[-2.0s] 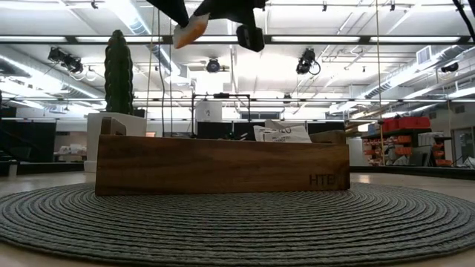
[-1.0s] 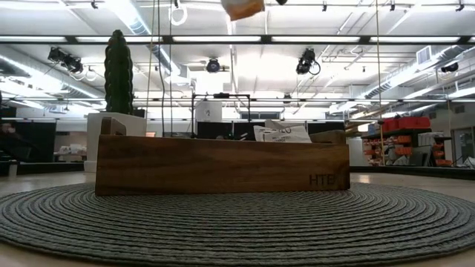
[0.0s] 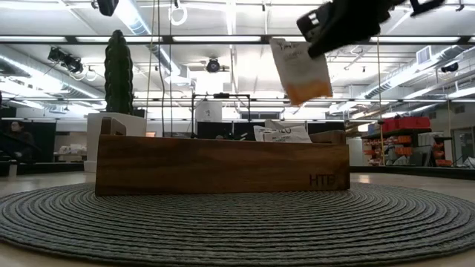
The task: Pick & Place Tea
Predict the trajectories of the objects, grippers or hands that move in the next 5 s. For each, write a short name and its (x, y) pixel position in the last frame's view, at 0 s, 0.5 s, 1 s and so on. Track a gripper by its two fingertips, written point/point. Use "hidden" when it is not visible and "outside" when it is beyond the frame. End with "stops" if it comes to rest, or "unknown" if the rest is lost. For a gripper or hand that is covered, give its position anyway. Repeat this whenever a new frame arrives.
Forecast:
white and orange Tazo tea packet: (301, 70) (304, 109) (301, 134) (295, 153) stops
robot's right gripper: (307, 56)/(307, 56) (310, 95)/(310, 95) (312, 125)/(312, 125) (299, 115)/(288, 114) (281, 58)/(281, 63) (304, 89)/(304, 90) (315, 126)/(315, 126) (330, 145)/(335, 150) (321, 159)/(340, 173) (318, 164)/(333, 177) (316, 174)/(316, 175)

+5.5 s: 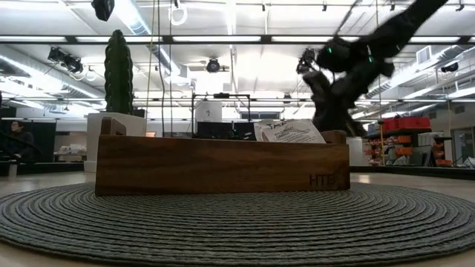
yellow Mango Magic tea packet: hidden (269, 85) (242, 50) (220, 52) (230, 90) (228, 122) (227, 130) (224, 132) (224, 143) (222, 154) (222, 154)
robot's right gripper: (307, 134)/(307, 134) (283, 73)/(283, 73) (253, 36)/(253, 36) (237, 41)/(237, 41) (245, 74)/(245, 74) (241, 102)/(241, 102) (240, 110)/(240, 110) (236, 111)/(236, 111) (238, 115)/(238, 115) (230, 89)/(232, 93) (225, 67)/(225, 67)

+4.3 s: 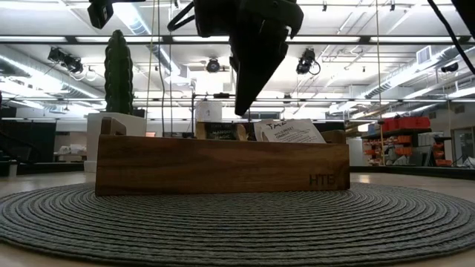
yellow Mango Magic tea packet: hidden hidden hidden hidden hidden hidden hidden hidden hidden (223, 121) (224, 86)
robot's left gripper: outside outside outside (144, 6)/(144, 1) (145, 10)/(145, 4) stops
robot's right gripper: (238, 113)/(237, 114) (223, 65)/(226, 69) (223, 68)/(223, 68) (250, 117)/(250, 117) (255, 144)/(256, 145) (246, 148)/(262, 163) (242, 160)/(257, 173) (242, 168)/(252, 176) (244, 161)/(244, 161) (239, 115)/(239, 115) (242, 79)/(242, 79)

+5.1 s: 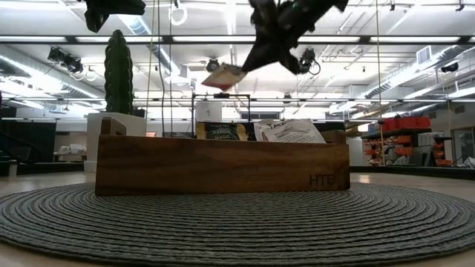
yellow Mango Magic tea packet: (224, 77) (227, 74) (230, 70) (231, 85) (231, 125) (234, 143) (235, 154) stops
robot's right gripper: (243, 70)/(243, 70) (242, 28)/(242, 28) (257, 33)/(257, 33) (251, 80)/(251, 80) (248, 106)/(248, 106) (245, 115)/(244, 115) (243, 100)/(243, 102) (262, 85)/(262, 85) (255, 95)/(255, 95) (267, 119)/(267, 119) (268, 139)/(282, 151)

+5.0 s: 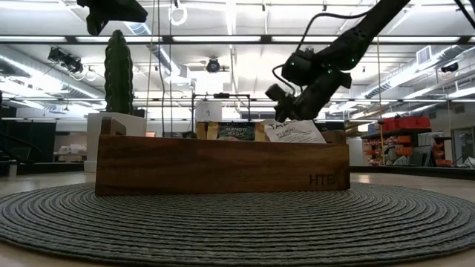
pink peach tea packet: hidden hidden hidden hidden hidden hidden (248, 68) (247, 43) stops
robot's left gripper: (146, 19)/(147, 15) (147, 22)/(148, 17) (147, 22)/(148, 18) (147, 22)/(148, 17) (147, 22)/(148, 17) (155, 7)/(155, 1) (183, 14)/(183, 7) (214, 16)/outside (242, 25)/(243, 3) (245, 36)/(246, 20) (245, 24)/(245, 24)
robot's right gripper: (268, 139)/(282, 151) (265, 160)/(284, 174) (264, 164)/(279, 176) (260, 168)/(270, 177) (268, 169)/(268, 169) (277, 126)/(277, 126) (266, 55)/(266, 55) (271, 35)/(271, 35) stops

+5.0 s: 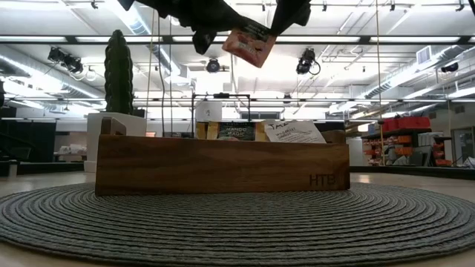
yellow Mango Magic tea packet: (235, 154) (235, 154) (235, 154) (235, 154) (235, 154) (235, 154) (235, 154) (232, 155) (229, 157) stops
pink peach tea packet: (249, 44) (233, 14) (182, 2) (164, 43) (165, 80) (167, 104) (168, 114) (164, 129) (161, 143) (157, 158) (157, 159)
robot's left gripper: (245, 24)/(245, 24) (229, 4)/(229, 4) outside (156, 27)/(156, 27) (167, 65)/(167, 65) (161, 88)/(161, 88) (164, 95)/(164, 94) (164, 113)/(164, 113) (157, 125)/(158, 121) (155, 100)/(155, 88) (158, 94)/(157, 77)
robot's right gripper: (272, 35)/(272, 35) (268, 25)/(270, 33) (251, 23)/(258, 32) (250, 30)/(258, 37) (254, 37)/(262, 42) (256, 42)/(264, 47) stops

